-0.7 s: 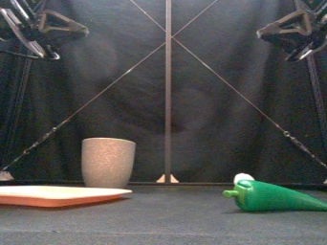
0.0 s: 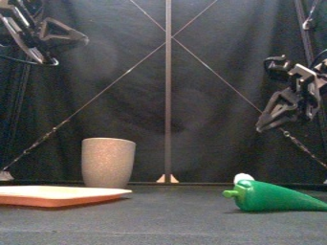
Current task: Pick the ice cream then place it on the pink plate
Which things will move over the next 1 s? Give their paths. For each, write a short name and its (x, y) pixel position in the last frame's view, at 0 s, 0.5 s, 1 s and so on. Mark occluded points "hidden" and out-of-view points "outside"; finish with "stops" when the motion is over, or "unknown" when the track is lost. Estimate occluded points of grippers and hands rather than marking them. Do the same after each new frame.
robot's right gripper: (268, 118) (252, 142) (245, 170)

